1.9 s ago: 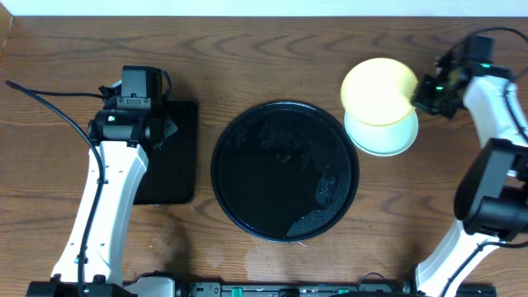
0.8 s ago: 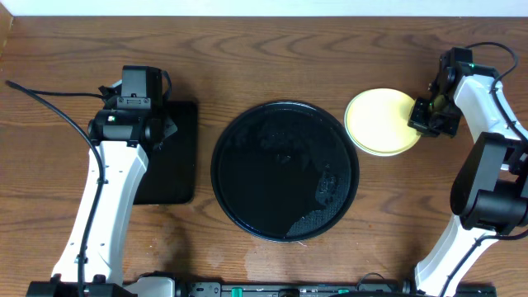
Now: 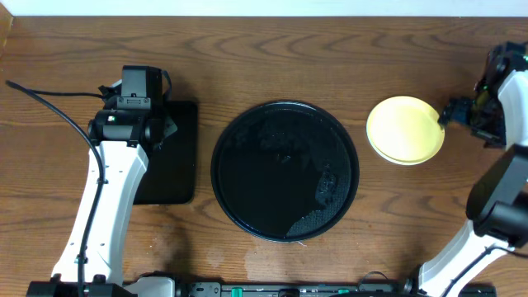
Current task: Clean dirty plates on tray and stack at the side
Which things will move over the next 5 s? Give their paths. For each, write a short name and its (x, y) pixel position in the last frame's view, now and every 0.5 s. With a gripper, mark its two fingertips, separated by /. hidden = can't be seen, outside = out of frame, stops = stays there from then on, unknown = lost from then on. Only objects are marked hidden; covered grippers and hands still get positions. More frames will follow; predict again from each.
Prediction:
green and orange sponge: hidden (149, 137) (151, 154) stops
robot's left gripper: (144, 130)/(146, 129) (139, 131)/(141, 130) (151, 153)/(172, 139) (141, 143)/(165, 128) (121, 137)/(153, 115) stops
robot's right gripper: (443, 126)/(484, 143) (389, 99)/(427, 107) (338, 112)/(375, 110) (325, 121)/(364, 113) (355, 174)/(402, 158) (358, 182)/(406, 169) (355, 157)/(402, 142) (381, 167)/(428, 157) (377, 171)/(423, 160) (378, 173)/(424, 165) (381, 172)/(428, 165)

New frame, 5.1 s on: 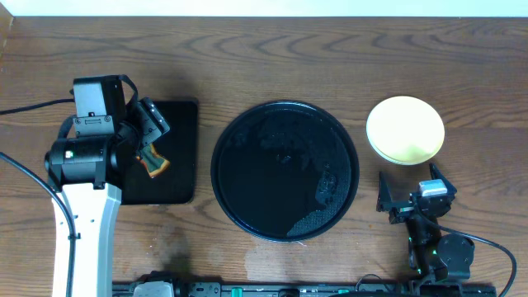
robot's left gripper: (121, 137)/(154, 115) (121, 137)/(154, 115) (143, 166)/(178, 154) (157, 174)/(189, 165) (157, 180)/(189, 173) (149, 171)/(184, 167) stops

